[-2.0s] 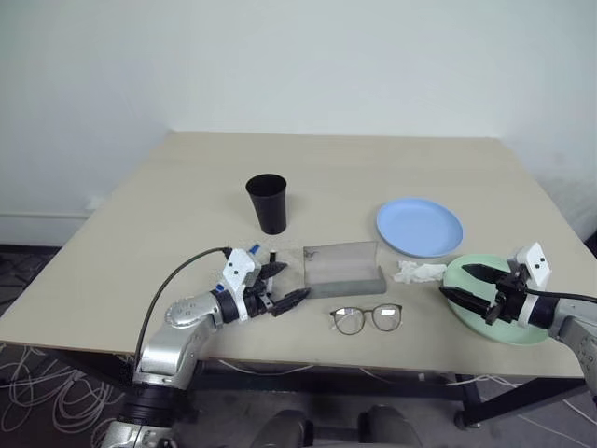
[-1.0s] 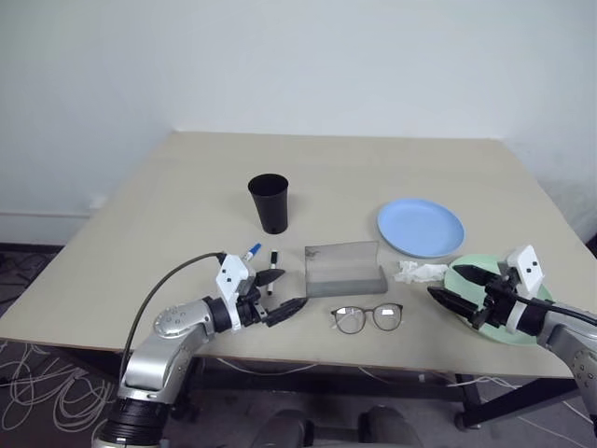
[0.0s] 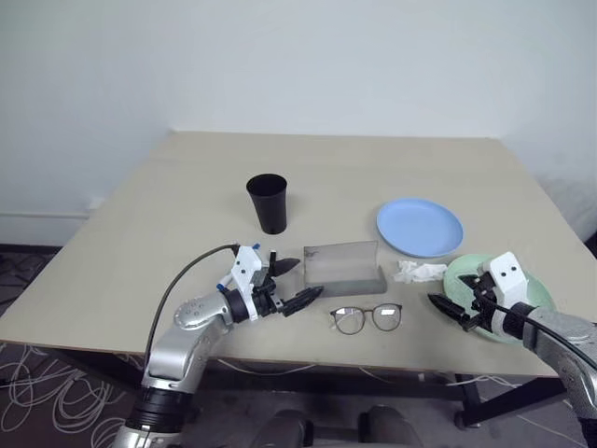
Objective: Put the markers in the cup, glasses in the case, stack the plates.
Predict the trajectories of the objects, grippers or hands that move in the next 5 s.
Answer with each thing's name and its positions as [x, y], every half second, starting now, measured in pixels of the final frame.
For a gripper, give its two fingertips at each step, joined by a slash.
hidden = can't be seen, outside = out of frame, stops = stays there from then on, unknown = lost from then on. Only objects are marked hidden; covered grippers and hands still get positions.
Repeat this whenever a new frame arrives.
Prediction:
green plate: [498, 299] [499, 296] [498, 291] [503, 289] [510, 281] [511, 270] [515, 272] [517, 268] [520, 260] [523, 251] [446, 213]
left gripper: [301, 260]/[325, 287] [303, 258]/[326, 284] [302, 257]/[326, 284] [301, 256]/[325, 283] [300, 256]/[325, 282] [300, 256]/[325, 282] [300, 256]/[325, 282] [302, 256]/[326, 283] [306, 258]/[329, 286] [310, 259]/[332, 289] [310, 251]/[332, 279]
right gripper: [457, 276]/[427, 295] [453, 282]/[429, 294] [444, 282]/[436, 287] [445, 279]/[437, 284] [456, 273]/[448, 279] [465, 267]/[456, 274] [470, 264]/[455, 273] [473, 260]/[455, 269] [476, 253]/[463, 260] [479, 245]/[470, 251] [420, 227]/[415, 233]

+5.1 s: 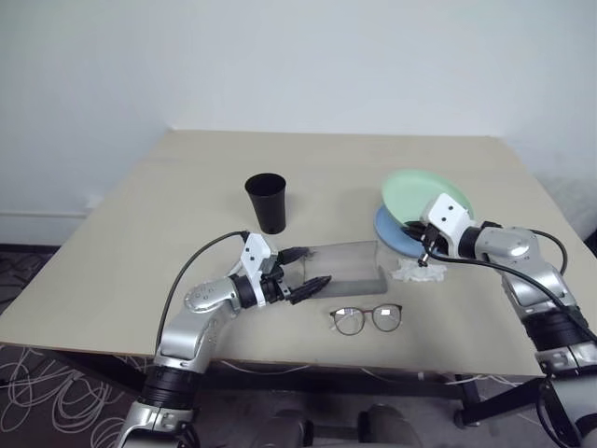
green plate: [427, 204] [421, 216] [417, 222] stops
crumpled white tissue: [419, 272] [419, 272] [419, 272] [419, 272] [419, 269] [417, 258] [416, 247] [415, 241] stops
left gripper: [310, 249]/[332, 276] [307, 251]/[330, 278] [307, 250]/[330, 277] [308, 248]/[331, 276] [310, 246]/[332, 274] [310, 247]/[332, 275] [310, 248]/[332, 276] [312, 248]/[333, 278] [344, 262]/[352, 296] [362, 284]/[360, 321] [366, 298]/[362, 328]
right gripper: [405, 223]/[400, 229] [401, 234]/[397, 241] [407, 231]/[400, 251] [425, 253]/[420, 274] [420, 259]/[414, 278] [424, 242]/[415, 263] [429, 225]/[416, 247] [423, 223]/[410, 246] [410, 252]/[399, 277] [408, 255]/[395, 279] [407, 256]/[393, 279]

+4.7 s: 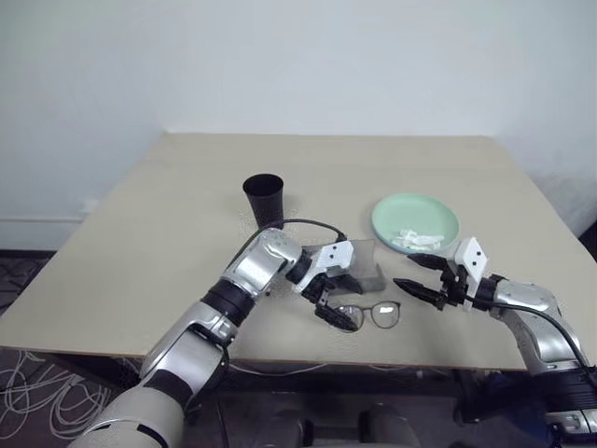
eyeglasses: [366, 318] [366, 318] [367, 318] [364, 295] [359, 257] [350, 240] [348, 261] [348, 275] stops
left gripper: [363, 292]/[358, 329] [368, 301]/[364, 327] [372, 311]/[370, 325] [369, 291]/[369, 300] [362, 253]/[363, 260] [353, 237]/[354, 242] [352, 258]/[353, 263] [351, 274]/[352, 279] [350, 269]/[352, 279] [348, 260]/[350, 271] [343, 255]/[346, 263]
right gripper: [407, 256]/[393, 279] [408, 256]/[394, 279] [409, 257]/[394, 279] [411, 254]/[396, 277] [412, 251]/[397, 273] [415, 247]/[400, 269] [411, 252]/[399, 276] [409, 253]/[396, 278] stops

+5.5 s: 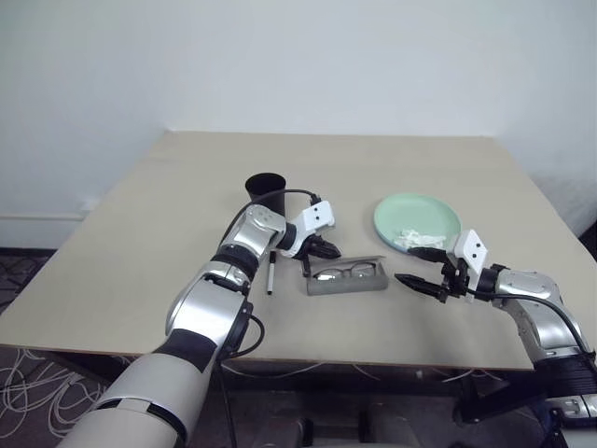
black-capped marker: [271, 273] [271, 273] [271, 273] [271, 273] hidden hidden hidden [260, 147] [260, 153] hidden hidden
left gripper: [338, 249]/[341, 255] [334, 254]/[337, 260] [302, 231]/[306, 235] [287, 245]/[290, 251] [284, 249]/[288, 254] [281, 247]/[286, 251] [279, 203]/[284, 206] [262, 130]/[267, 132] [259, 138]/[265, 139] [244, 141]/[274, 142] [225, 150]/[259, 155]
right gripper: [408, 250]/[395, 274] [406, 247]/[393, 271] [402, 245]/[391, 270] [397, 246]/[385, 270] [395, 246]/[384, 270] [395, 245]/[384, 269] [394, 243]/[383, 267] [392, 240]/[381, 264] [391, 226]/[378, 248] stops

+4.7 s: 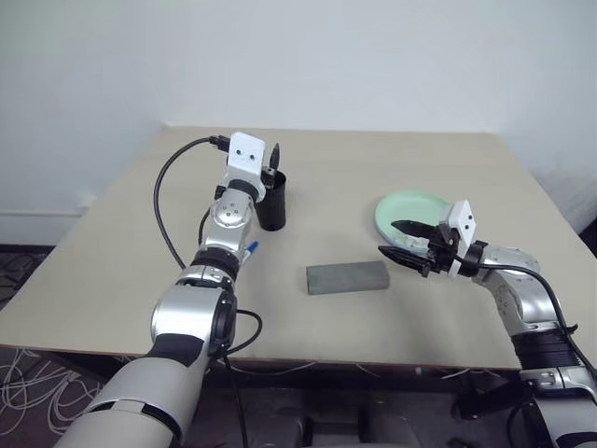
blue-capped marker: [236, 268] [231, 268] [233, 266] [245, 268] [240, 266] [268, 245] [269, 192] [251, 150] [248, 133] [256, 138] [257, 141]
left gripper: [236, 141]/[277, 143] [218, 156]/[247, 163] [231, 236]/[257, 244] [240, 245]/[258, 254] [249, 249]/[256, 254] [279, 227]/[285, 231] [276, 176]/[282, 180] [252, 136]/[259, 138] [248, 120]/[254, 122] [257, 125]/[264, 127] [258, 128]/[265, 129]
right gripper: [391, 223]/[378, 246] [388, 224]/[375, 247] [379, 223]/[368, 247] [379, 225]/[368, 249] [380, 226]/[368, 250] [380, 226]/[368, 249] [379, 225]/[367, 248] [379, 224]/[366, 247] [380, 230]/[367, 254] [382, 234]/[369, 258] [384, 236]/[370, 259]

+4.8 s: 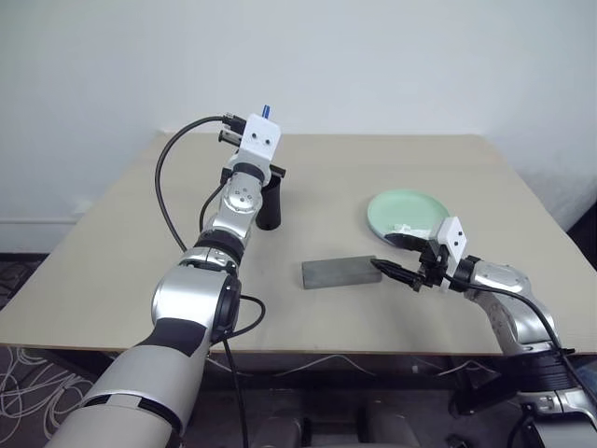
blue-capped marker: [257, 136] [256, 147] [253, 149] [248, 142] hidden hidden [276, 175] [258, 212] [245, 174] [239, 110] [271, 146]
left gripper: [259, 123]/[266, 125] [257, 134]/[264, 136] [252, 136]/[258, 137] [254, 139]/[260, 141] [266, 151]/[272, 153] [268, 141]/[274, 143] [279, 153]/[286, 157] [270, 196]/[276, 201] [254, 153]/[260, 158] [242, 89]/[251, 92] [280, 125]/[288, 132]

